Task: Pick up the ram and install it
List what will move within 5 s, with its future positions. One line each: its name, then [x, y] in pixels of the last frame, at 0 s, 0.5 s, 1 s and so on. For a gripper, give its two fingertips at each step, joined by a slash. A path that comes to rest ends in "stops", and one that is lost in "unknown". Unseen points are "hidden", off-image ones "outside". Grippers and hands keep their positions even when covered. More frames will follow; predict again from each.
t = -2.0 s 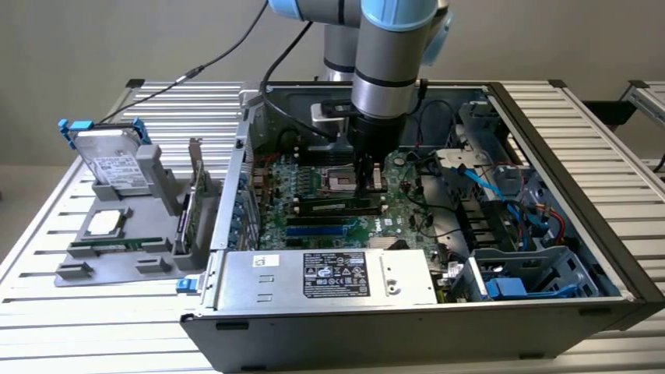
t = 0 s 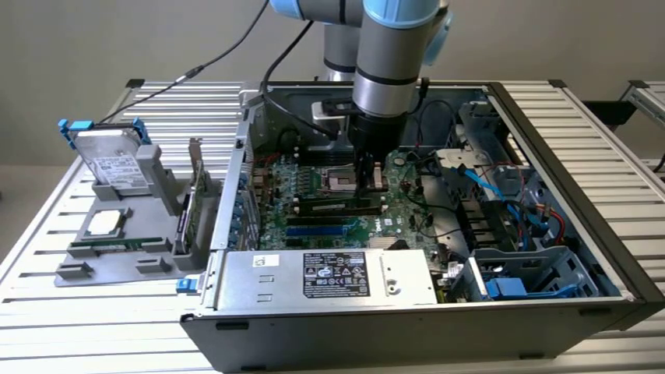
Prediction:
gripper: [360, 202]/[361, 204] [360, 203]/[361, 205] [360, 204]/[361, 206] [360, 204]/[361, 206] [360, 203]/[361, 206] [360, 204]/[361, 206] [360, 202]/[361, 208] [359, 198]/[363, 212] [359, 196]/[362, 210] [354, 193]/[358, 207] [349, 192]/[352, 205]

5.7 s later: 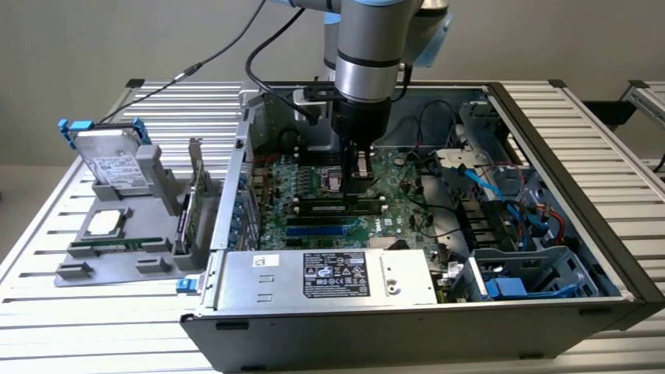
gripper: [346, 191]/[349, 203] [347, 196]/[348, 197] [348, 196]/[348, 196] [348, 196]/[348, 196] [348, 196]/[348, 196] [348, 196]/[348, 196] [357, 196]/[357, 197] [364, 197]/[364, 197] stops

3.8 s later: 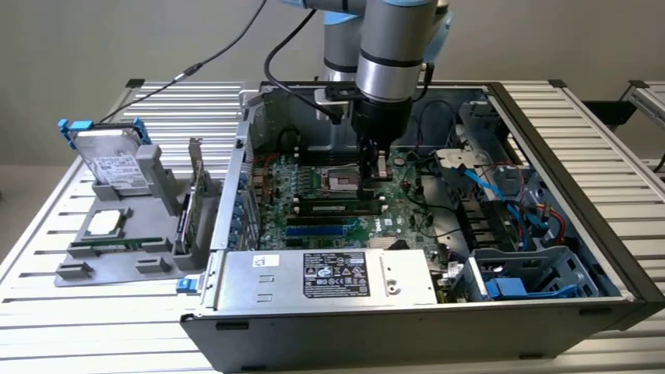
gripper: [364, 197]/[364, 197] [364, 198]/[364, 199] [363, 200]/[363, 200] [363, 202]/[363, 202] [363, 200]/[363, 200] [361, 199]/[361, 199] [357, 199]/[357, 199] [351, 199]/[351, 199] [345, 199]/[345, 199] [339, 199]/[339, 199] [334, 198]/[334, 198]

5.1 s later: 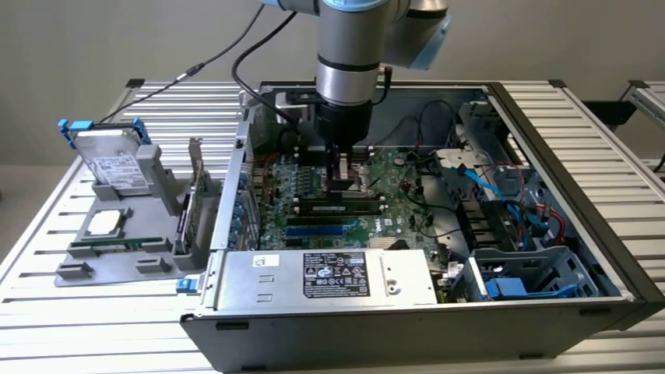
gripper: [333, 198]/[333, 198] [330, 198]/[330, 198] [330, 200]/[330, 200] [330, 200]/[330, 200] [329, 200]/[330, 200] [328, 200]/[328, 200] [329, 199]/[329, 199] [330, 194]/[330, 194] [337, 193]/[337, 193] [345, 194]/[345, 194] [347, 194]/[347, 194]

